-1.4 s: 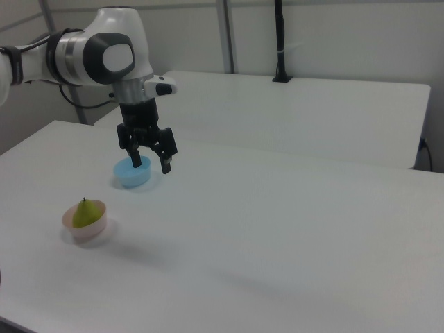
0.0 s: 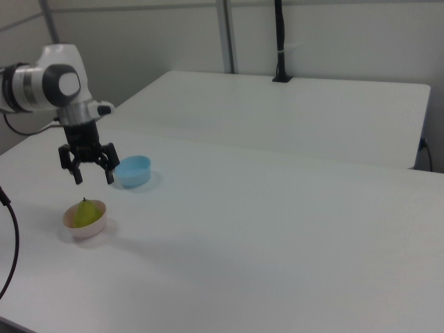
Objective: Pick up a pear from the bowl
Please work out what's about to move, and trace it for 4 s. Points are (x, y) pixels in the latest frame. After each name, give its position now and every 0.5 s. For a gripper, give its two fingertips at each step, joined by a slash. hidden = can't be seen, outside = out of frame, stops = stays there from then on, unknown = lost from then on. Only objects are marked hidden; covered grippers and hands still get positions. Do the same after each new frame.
green pear: (87, 216) (86, 217) (86, 217) (93, 209) (111, 187) (131, 187) (153, 212) (163, 225) (164, 225)
gripper: (110, 182)/(82, 183) (107, 202)/(80, 203) (99, 213)/(75, 215) (97, 215)/(78, 217) (101, 185)/(82, 186) (154, 184)/(134, 182) (169, 215)/(150, 214) (177, 220)/(150, 218) (179, 171)/(150, 168)

